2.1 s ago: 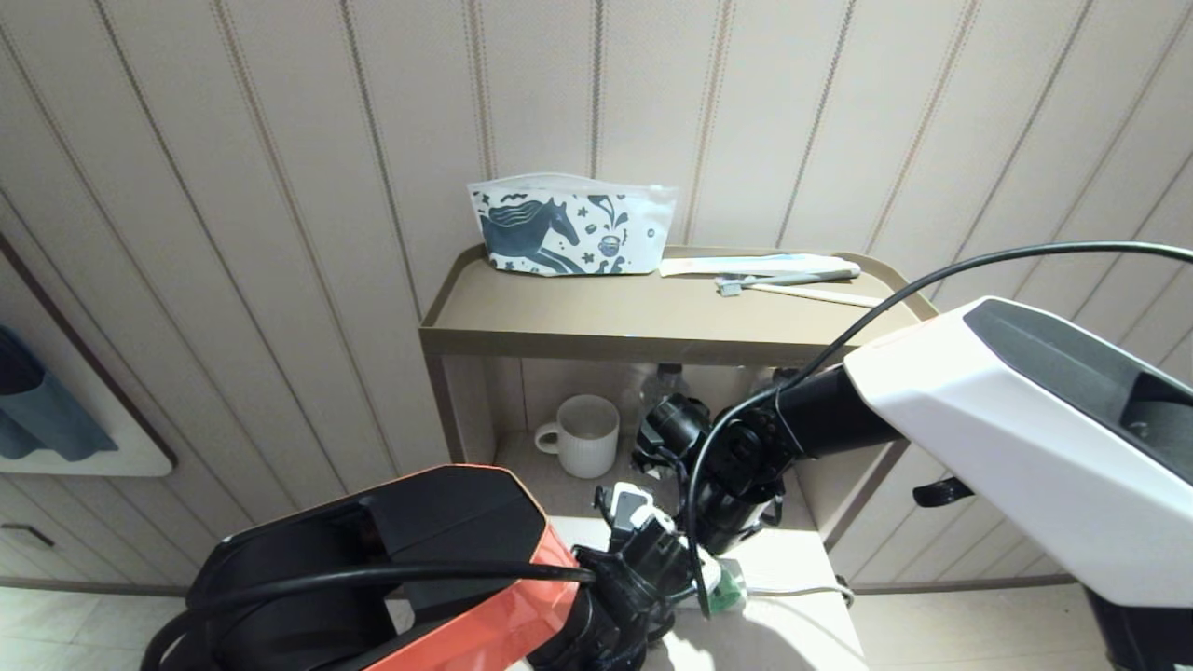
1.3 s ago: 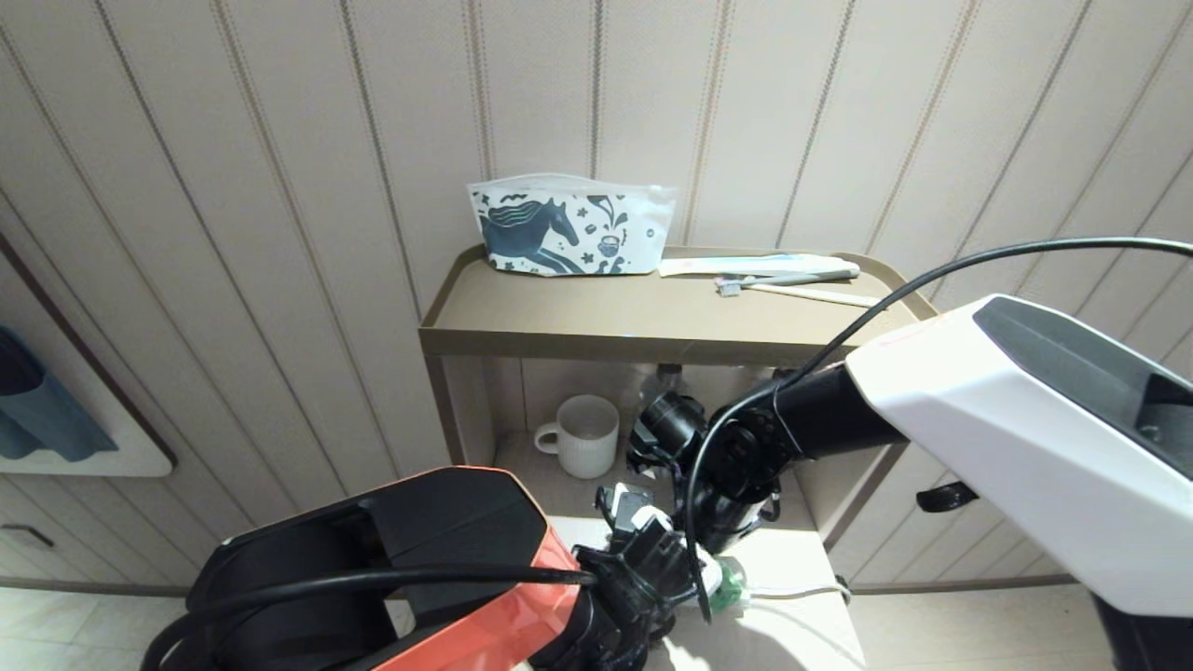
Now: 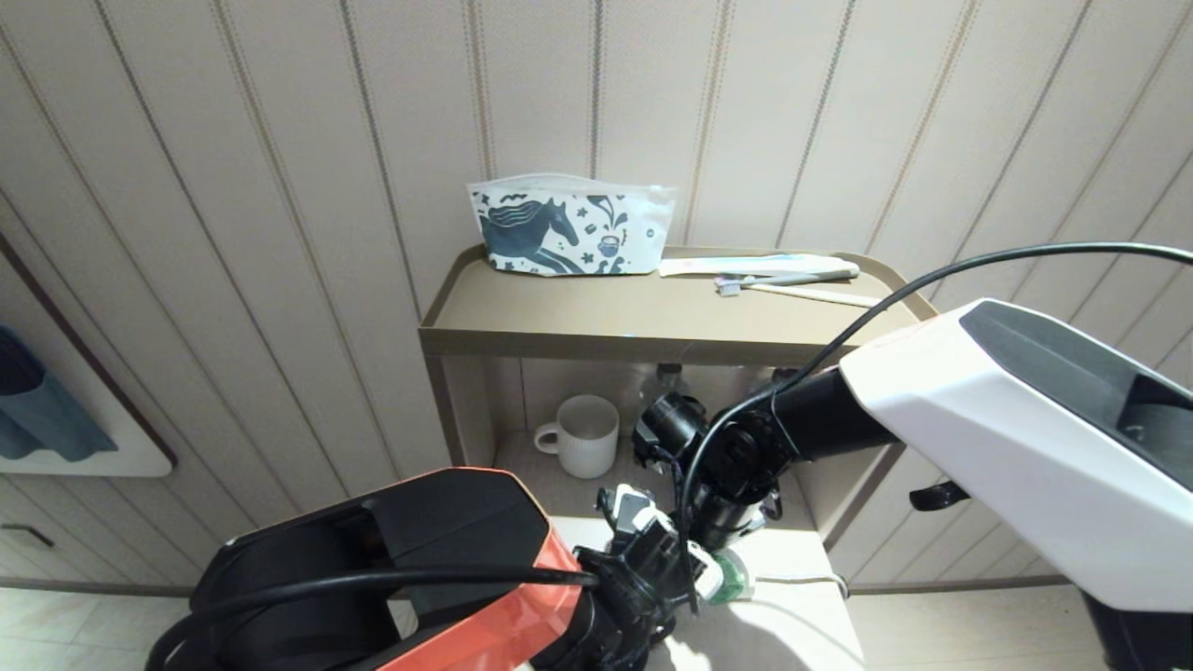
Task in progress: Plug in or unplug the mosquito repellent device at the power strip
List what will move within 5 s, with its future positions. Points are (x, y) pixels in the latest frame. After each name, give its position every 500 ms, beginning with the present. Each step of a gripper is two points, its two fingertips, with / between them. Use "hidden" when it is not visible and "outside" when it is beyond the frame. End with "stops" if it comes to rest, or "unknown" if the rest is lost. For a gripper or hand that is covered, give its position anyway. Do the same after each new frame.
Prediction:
green and white mosquito repellent device: (718, 565) (704, 562) (701, 564) (703, 565) (703, 563) stops
robot's left gripper: (624, 568)/(626, 569) (625, 567)/(627, 568) (625, 567)/(627, 567) (624, 566)/(625, 566) (602, 535)/(603, 535) (597, 531)/(599, 531) (593, 535)/(594, 535) (603, 548)/(605, 549) (613, 557)/(615, 557) stops
robot's right gripper: (666, 561)/(703, 540) (648, 561)/(685, 539) (649, 557)/(686, 536) (657, 560)/(695, 541) (658, 561)/(696, 542) (656, 561)/(695, 542) (649, 546)/(687, 530) (649, 544)/(687, 528) (651, 542)/(689, 527) (647, 538)/(686, 524) (641, 544)/(681, 531)

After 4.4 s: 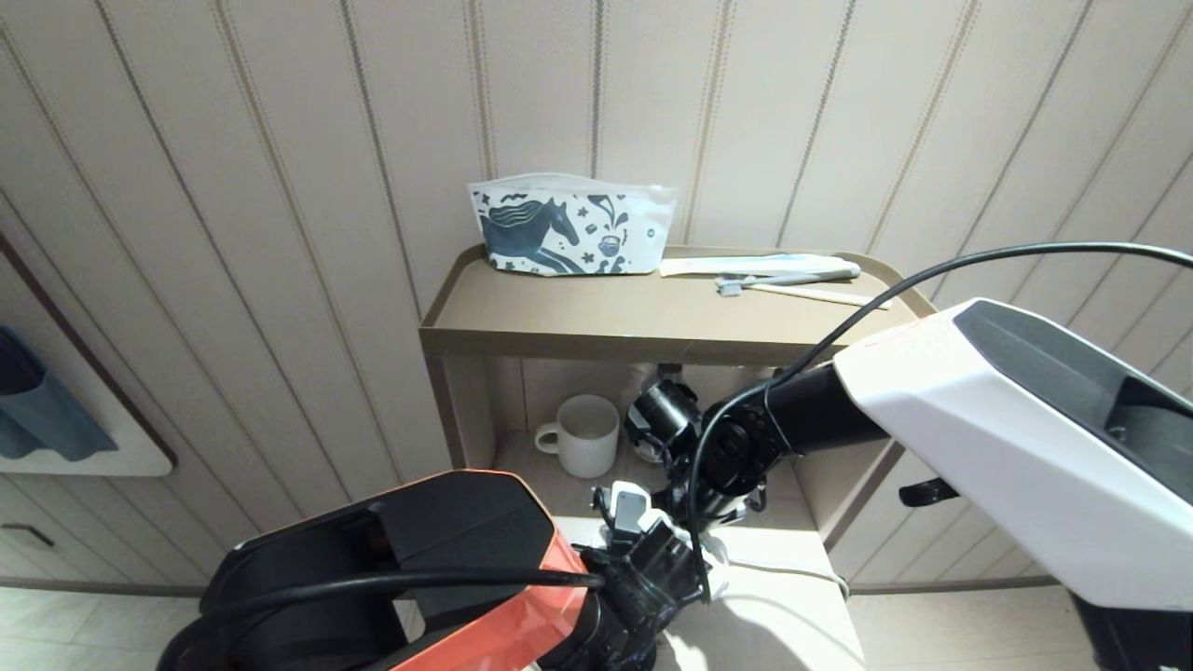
green and white mosquito repellent device: (695, 554) (698, 555) (699, 555) (700, 554) (719, 566) (760, 579) (799, 593) (846, 608) (872, 619) (882, 620) (888, 611)
robot's left gripper: (617, 559)/(618, 560) (618, 557)/(620, 558) (618, 556)/(619, 556) (596, 547)/(597, 547) (529, 540)/(531, 540) (368, 544)/(371, 544) (253, 544)/(256, 543) (135, 433)/(139, 432) outside outside outside
robot's right gripper: (649, 539)/(688, 524) (641, 543)/(681, 530) (647, 545)/(687, 532) (657, 547)/(698, 533) (680, 553)/(723, 540) (712, 566)/(757, 551) (745, 581)/(792, 564) (789, 591)/(840, 569) (809, 595)/(865, 574) (812, 597)/(868, 576) (826, 597)/(882, 576)

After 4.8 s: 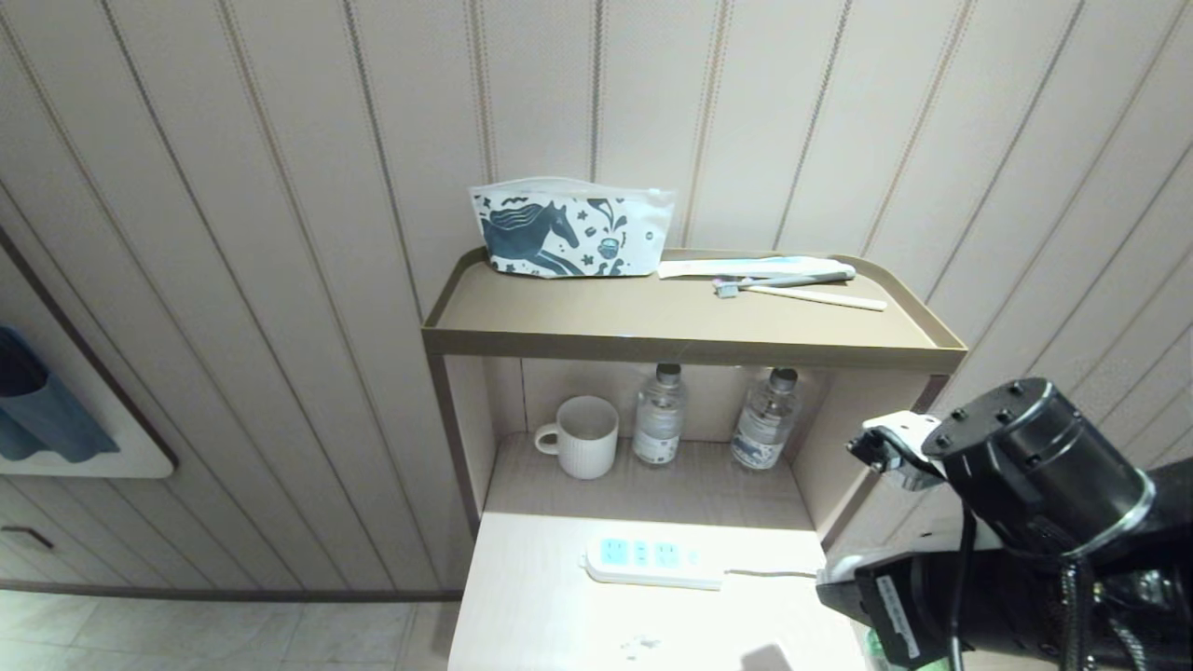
green and white mosquito repellent device: (887, 621) (887, 595) (861, 544) (885, 547) (906, 549) (907, 545) (917, 542) (932, 533) (953, 516) (975, 498) (998, 480)
white power strip: (656, 563) (656, 563) (656, 563) (656, 562) (656, 559) (658, 544) (664, 515) (671, 484) (678, 454) (682, 438) (682, 438)
robot's right gripper: (823, 598)/(879, 577) (821, 572)/(877, 554) (804, 520)/(858, 504) (833, 530)/(886, 505) (842, 525)/(896, 501) (843, 520)/(897, 495) (850, 517)/(904, 492) (852, 515)/(906, 490) (862, 506)/(916, 480) (912, 459)/(974, 440) (931, 446)/(996, 429)

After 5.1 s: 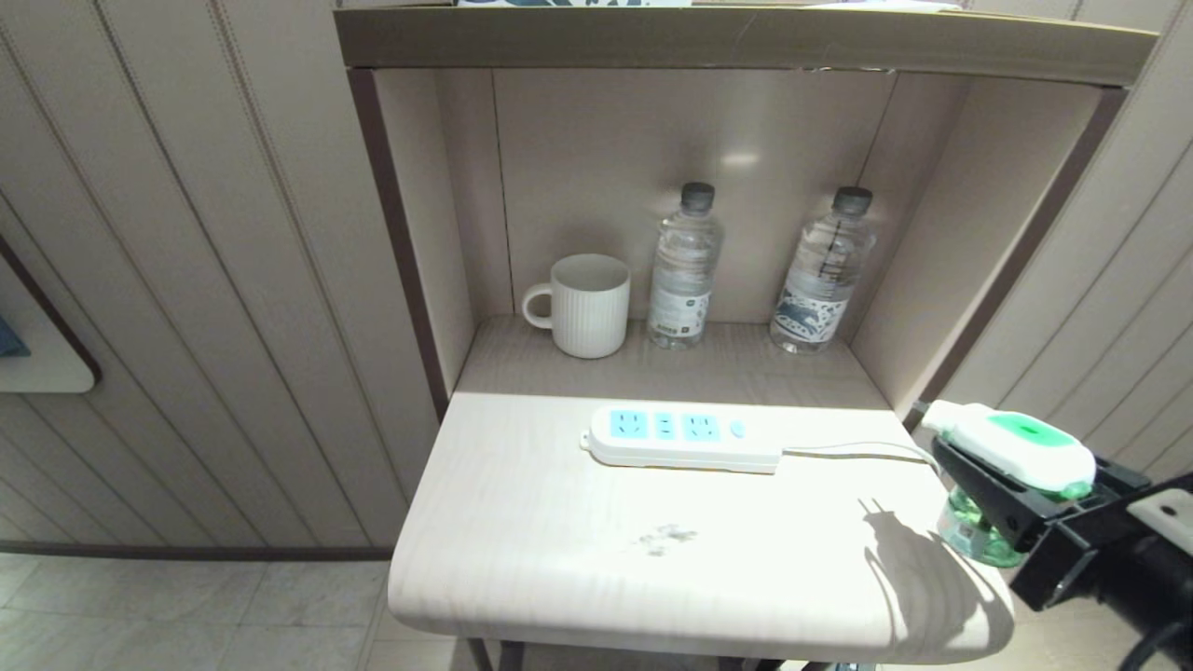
green and white mosquito repellent device: (1001, 477) (971, 469) (942, 461) (924, 458) (909, 447) (890, 434) (880, 430) (873, 427) (877, 428) stops
robot's right gripper: (930, 443)/(996, 427) (912, 430)/(979, 419) (887, 424)/(952, 417) (870, 424)/(934, 417) (856, 414)/(920, 408) (842, 401)/(904, 397) (837, 388)/(898, 386) (825, 395)/(885, 391) (819, 395)/(896, 392) (811, 393)/(912, 389) (832, 404)/(951, 395)

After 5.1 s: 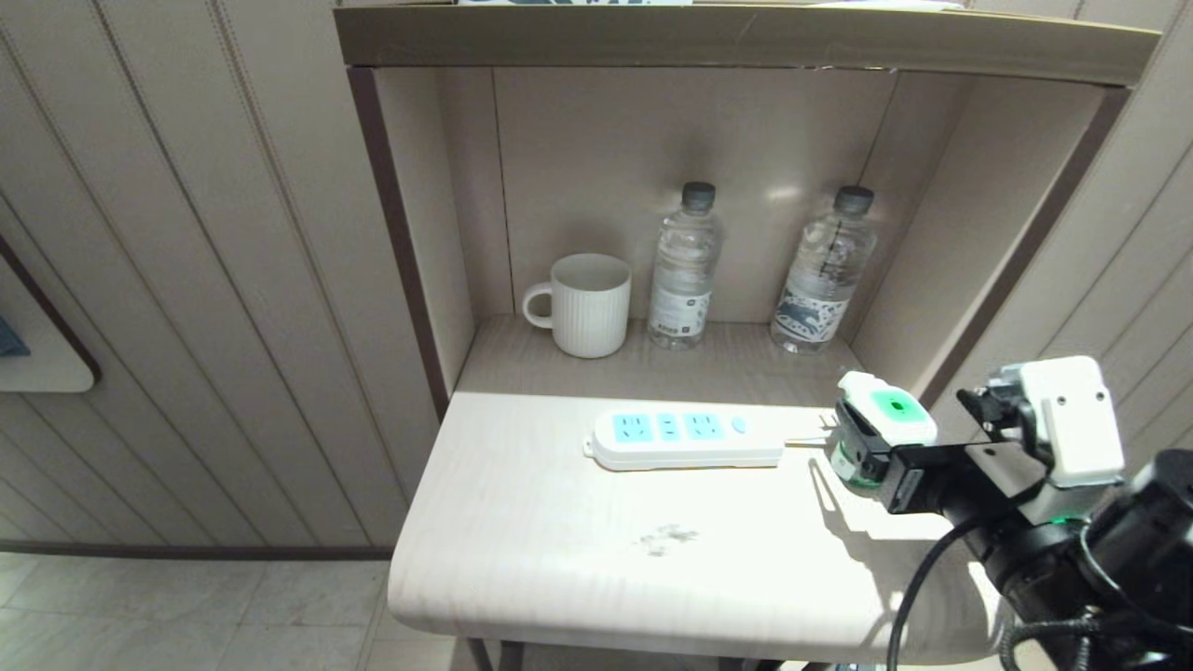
robot's right gripper: (834, 406)/(954, 396) (856, 422)/(985, 403) (893, 380)/(1040, 360) (948, 406)/(1064, 381) (1075, 517)/(1080, 517) outside outside outside outside outside outside

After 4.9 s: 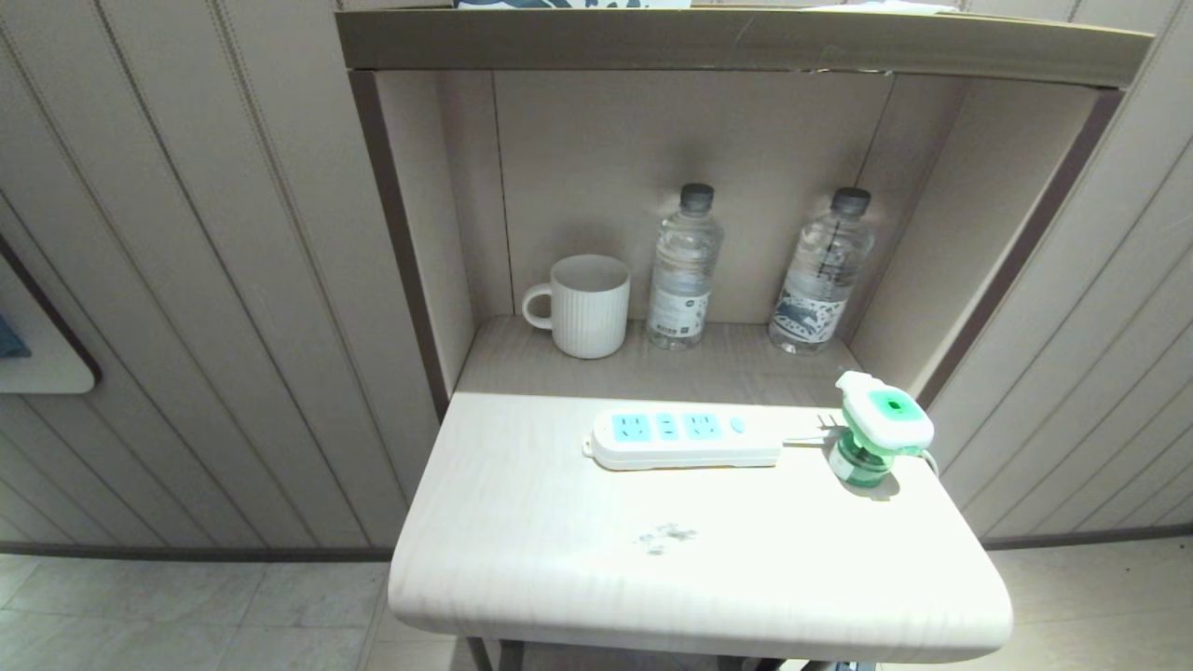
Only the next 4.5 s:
robot's right gripper: outside outside outside outside outside outside (1144, 344)/(1147, 344) (994, 332)/(999, 332) (965, 345)/(993, 345) (895, 389)/(993, 383)

